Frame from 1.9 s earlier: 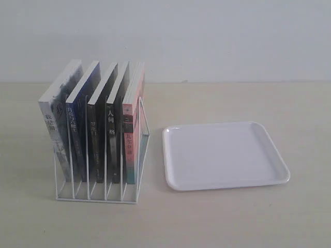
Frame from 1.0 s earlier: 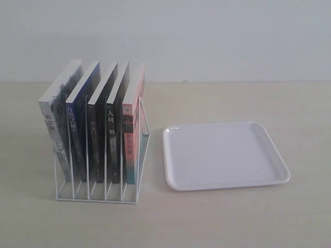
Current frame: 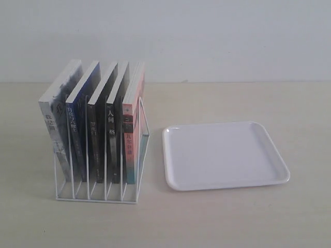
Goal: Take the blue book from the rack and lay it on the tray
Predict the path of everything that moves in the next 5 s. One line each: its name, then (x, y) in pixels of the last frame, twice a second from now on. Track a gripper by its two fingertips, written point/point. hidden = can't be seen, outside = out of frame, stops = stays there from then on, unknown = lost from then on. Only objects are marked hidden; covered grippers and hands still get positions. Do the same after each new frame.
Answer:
black gripper: outside outside (106, 85)/(115, 72) (109, 82)/(122, 73) (115, 78)/(134, 74) (120, 73)/(146, 75) (122, 76)/(149, 81) (118, 80)/(144, 85) (124, 90)/(149, 95) (123, 94)/(147, 99) (124, 94)/(143, 98)

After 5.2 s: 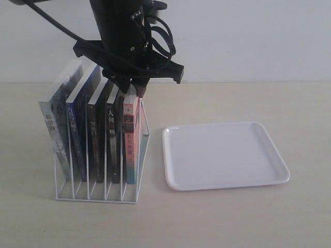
pink and teal book: (134, 122) (134, 122) (134, 106) (132, 104) (131, 107) (129, 109) (129, 119) (127, 129) (130, 134) stops
black gripper: (125, 94)/(141, 98) (125, 94)/(139, 98) (123, 69)/(138, 74) (120, 66)/(136, 70) (118, 67)/(134, 72) (115, 69)/(132, 73) (117, 79)/(133, 83) (114, 87)/(132, 91) (110, 76)/(134, 79) (98, 41)/(124, 42) (93, 26)/(121, 25)

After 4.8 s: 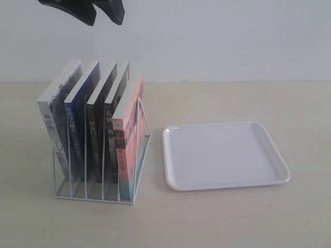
black gripper: (92, 26)/(120, 25) (94, 27)/(122, 26) (97, 58)/(122, 60) (100, 88)/(123, 94) (102, 90)/(123, 94) (104, 92)/(122, 95) (105, 88)/(122, 90) (105, 80)/(123, 83) (107, 84)/(124, 87) (105, 86)/(121, 88) (107, 92)/(121, 95)

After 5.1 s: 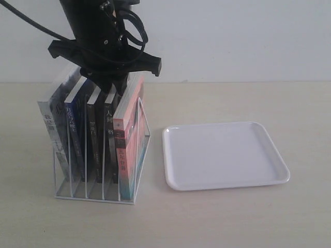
black book with white title: (118, 121) (118, 121) (118, 121) (118, 121) (117, 121) (117, 118) (117, 116) (116, 114) (116, 112) (118, 118) (114, 131)
black gripper: (107, 94)/(122, 96) (108, 94)/(122, 97) (108, 94)/(121, 97) (107, 95)/(120, 97) (105, 94)/(118, 98) (104, 89)/(116, 92) (102, 84)/(115, 87) (101, 81)/(114, 85) (101, 78)/(115, 83) (104, 85)/(118, 89) (111, 89)/(131, 91)

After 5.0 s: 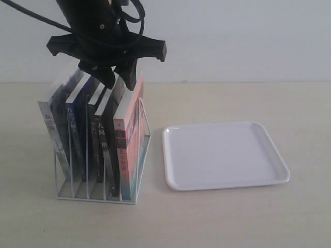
blue book: (86, 120) (86, 120) (86, 120) (86, 120) (86, 120) (86, 120) (86, 120) (85, 115) (83, 104) (78, 79) (61, 49)
black gripper: (111, 89)/(131, 91) (83, 55)/(105, 58) (73, 74)/(95, 78) (72, 79)/(93, 83) (69, 89)/(89, 94) (71, 90)/(91, 94) (74, 89)/(92, 94) (73, 83)/(89, 89) (69, 70)/(84, 76) (57, 45)/(74, 52) outside

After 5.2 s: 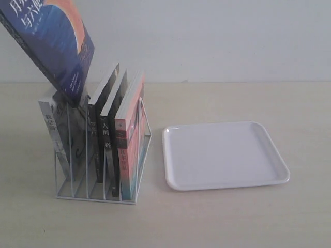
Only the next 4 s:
blue book: (53, 38) (51, 17) (60, 5) (96, 14) (143, 31) (191, 49) (213, 75) (222, 88) (226, 72)
black gripper: outside outside outside outside outside (154, 21)/(164, 12) (172, 51)/(182, 44) (186, 68)/(195, 61) (189, 51)/(198, 44)

